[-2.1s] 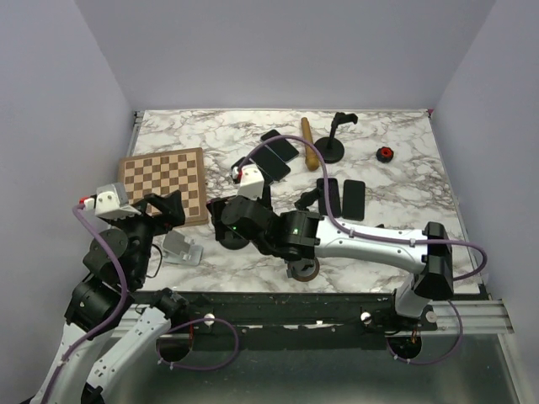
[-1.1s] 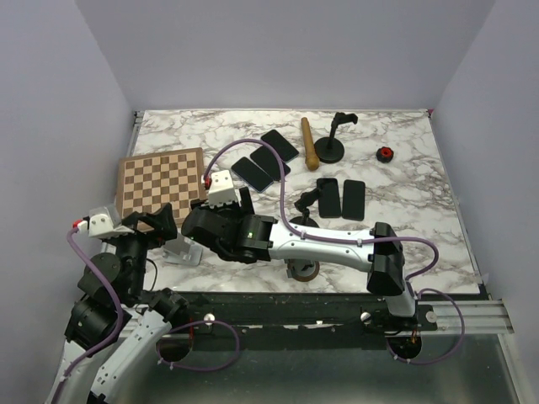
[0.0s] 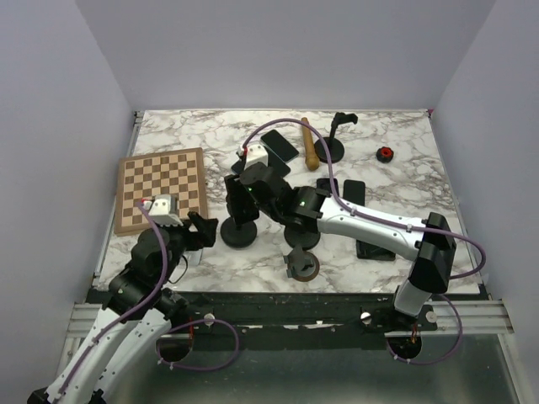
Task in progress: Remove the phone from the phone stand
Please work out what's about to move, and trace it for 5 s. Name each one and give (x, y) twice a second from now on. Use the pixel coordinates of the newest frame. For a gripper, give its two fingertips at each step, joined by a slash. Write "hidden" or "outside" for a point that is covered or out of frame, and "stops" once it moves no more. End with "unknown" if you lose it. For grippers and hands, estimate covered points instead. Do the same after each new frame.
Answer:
dark phone with purple edge: (237, 202) (239, 202) (241, 202) (242, 202) (242, 202) (244, 203) (246, 205) (248, 208) (251, 210) (247, 210) (245, 210)
black round-base phone stand: (238, 222) (242, 223) (242, 223) (242, 223) (242, 223) (243, 223) (246, 222) (251, 222) stops
robot's left gripper: (193, 220)/(217, 219) (230, 219)/(242, 221) (231, 214)/(239, 216) (231, 211)/(240, 213) (235, 210)/(237, 211) (236, 211)/(240, 212) (232, 210)/(236, 211) (237, 212)/(241, 214) (226, 218)/(243, 223) (192, 217)/(214, 217) (192, 218)/(214, 217)
robot's right gripper: (228, 199)/(251, 189) (228, 201)/(249, 190) (229, 202)/(249, 192) (229, 202)/(249, 191) (229, 203)/(248, 191) (234, 204)/(249, 190) (247, 198)/(247, 198) (245, 191)/(265, 180) (239, 205)/(268, 196) (234, 208)/(265, 199) (235, 204)/(265, 197)

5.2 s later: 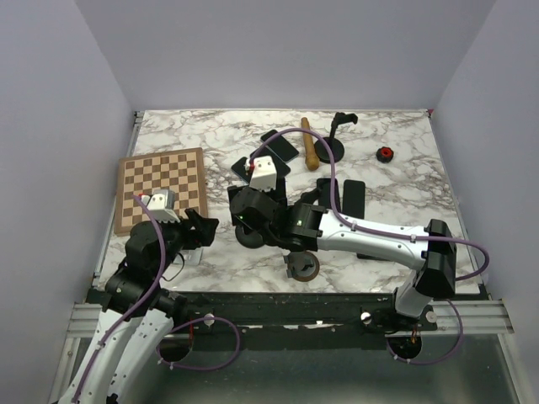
dark phone with purple edge: (244, 210) (247, 206) (249, 202) (249, 200) (250, 201) (253, 205) (256, 220) (270, 195) (311, 161) (336, 177) (362, 193)
black round-base phone stand: (250, 223) (251, 221) (251, 220) (250, 219) (247, 219) (245, 219) (240, 221) stops
robot's left gripper: (195, 219)/(217, 219) (206, 220)/(226, 221) (235, 218)/(247, 221) (244, 214)/(254, 218) (245, 212)/(250, 215) (244, 213)/(249, 215) (250, 224)/(250, 224) (240, 223)/(243, 224) (203, 184)/(228, 194) (200, 140)/(230, 151) (202, 152)/(232, 163)
robot's right gripper: (236, 204)/(266, 198) (238, 202)/(264, 196) (240, 200)/(262, 189) (238, 201)/(259, 189) (237, 198)/(256, 185) (236, 202)/(246, 185) (237, 218)/(240, 201) (245, 199)/(255, 184) (300, 138)/(324, 134) (371, 148)/(397, 155) (377, 183)/(399, 187)

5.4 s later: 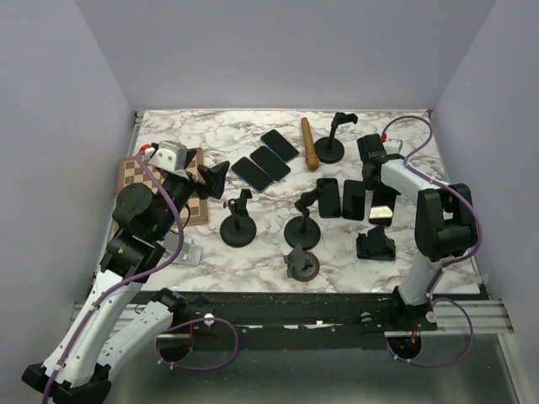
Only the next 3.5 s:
robot's left gripper: (197, 149)/(227, 160) (199, 149)/(230, 160) (201, 150)/(232, 160) (202, 150)/(232, 160) (202, 151)/(232, 161) (187, 155)/(219, 163) (156, 163)/(190, 164) (153, 162)/(188, 161)
robot's right gripper: (377, 189)/(398, 193) (372, 191)/(393, 195) (370, 191)/(391, 194) (368, 189)/(392, 193) (373, 159)/(401, 168) (394, 135)/(424, 142) (421, 146)/(454, 150) (435, 148)/(467, 156)

